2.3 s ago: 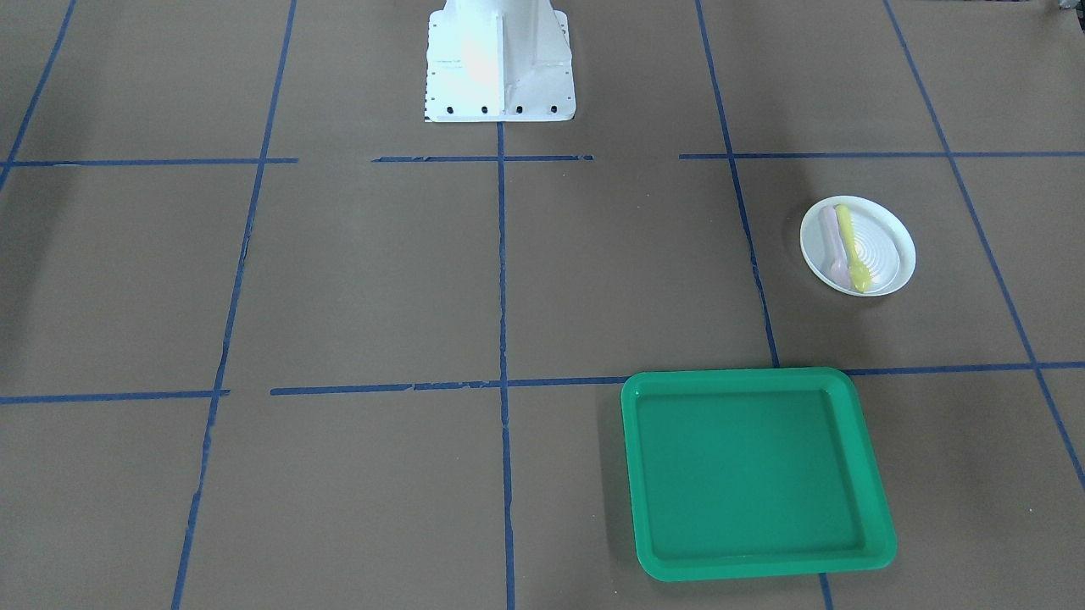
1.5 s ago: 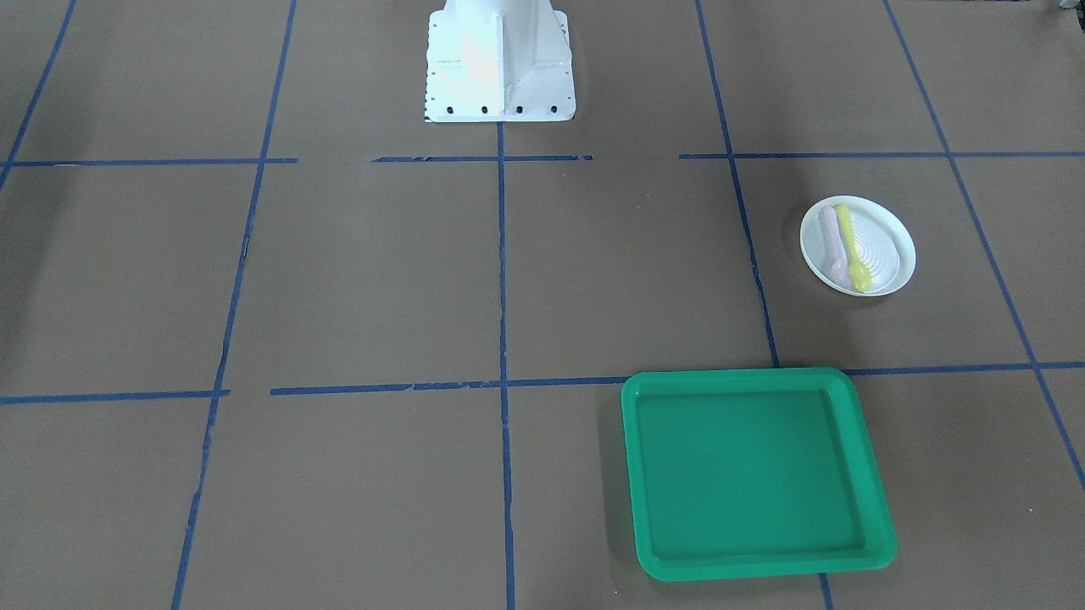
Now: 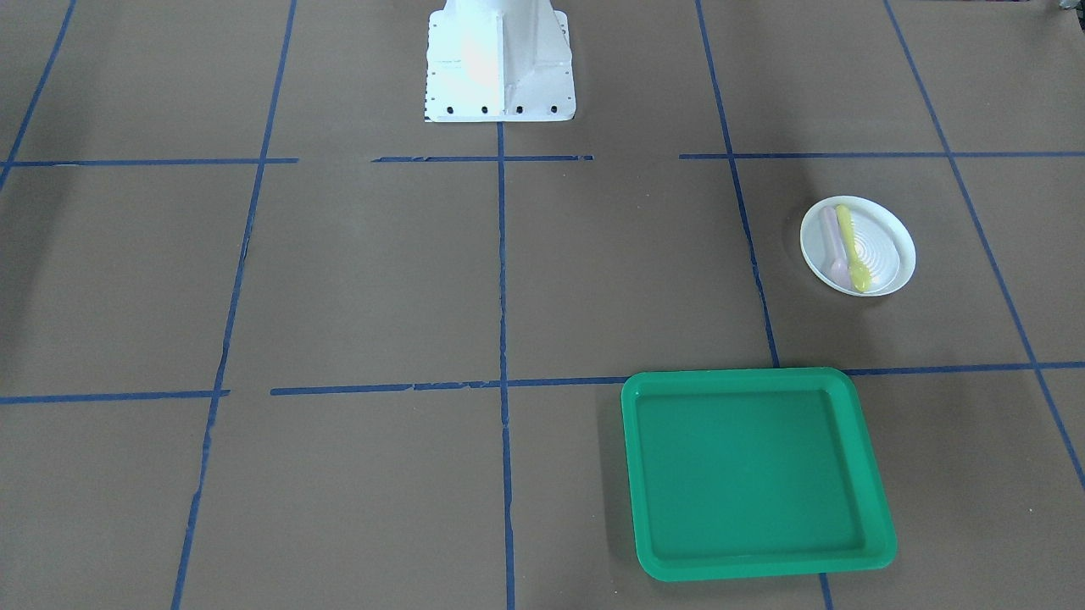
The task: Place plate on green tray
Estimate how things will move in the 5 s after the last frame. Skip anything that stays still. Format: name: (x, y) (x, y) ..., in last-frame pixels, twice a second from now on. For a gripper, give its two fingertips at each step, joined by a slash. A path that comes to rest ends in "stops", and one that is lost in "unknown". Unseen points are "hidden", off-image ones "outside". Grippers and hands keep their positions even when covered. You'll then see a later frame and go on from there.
white plate: (858, 246) (858, 246) (858, 246) (858, 246) (858, 246) (857, 246) (855, 244) (851, 241) (848, 237) (876, 245) (900, 280)
yellow plastic spoon: (854, 251) (854, 251) (854, 251) (854, 251) (854, 251) (853, 252) (851, 251) (848, 247) (844, 244) (872, 252) (894, 287)
pink plastic spoon: (834, 247) (834, 247) (834, 247) (834, 247) (834, 247) (833, 248) (831, 248) (827, 246) (824, 244) (853, 255) (877, 292)
black robot gripper: outside outside outside (872, 247)/(875, 266) (876, 246)/(878, 264) (880, 247)/(880, 260) (884, 245)/(884, 254) (889, 238)/(889, 246) (893, 232)/(893, 239) (926, 234)/(926, 242) (953, 263)/(954, 271)

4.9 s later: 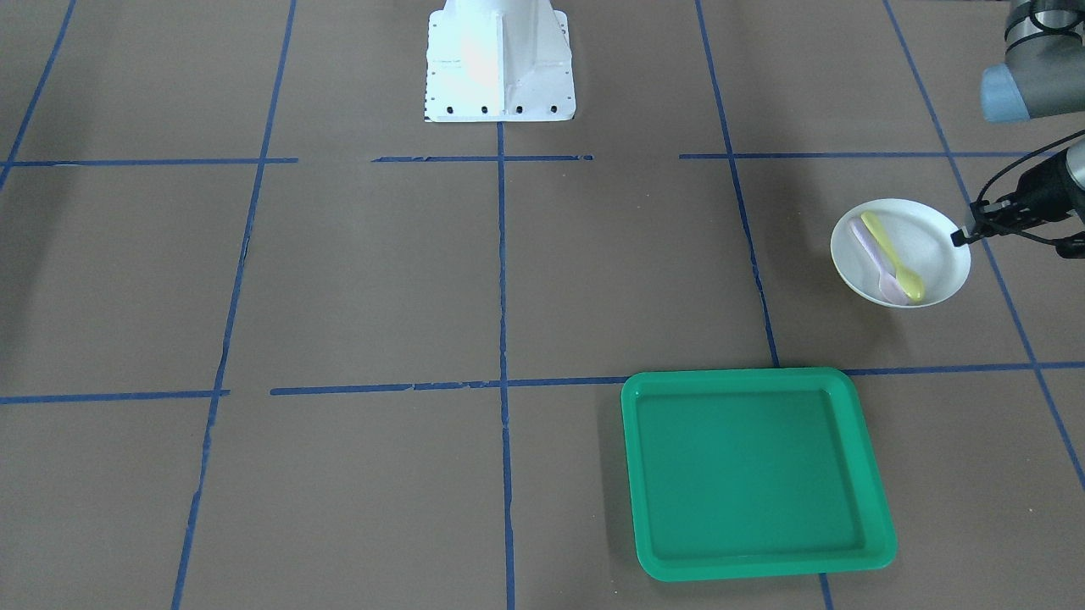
white plate: (900, 252) (880, 370) (842, 426) (793, 441) (744, 456) (754, 463) (763, 469) stops
yellow plastic spoon: (895, 259) (873, 377) (836, 432) (790, 446) (744, 461) (754, 466) (763, 471) stops
pink plastic spoon: (878, 264) (857, 383) (820, 439) (772, 454) (724, 469) (736, 477) (746, 483) stops
black robot gripper: (953, 236)/(954, 244) (934, 350)/(936, 358) (896, 404)/(899, 412) (847, 420)/(850, 428) (798, 435)/(800, 444) (809, 440)/(810, 449) (836, 440)/(838, 451) (956, 417)/(959, 427) (1032, 338)/(1035, 349) (1078, 234)/(1080, 244) outside

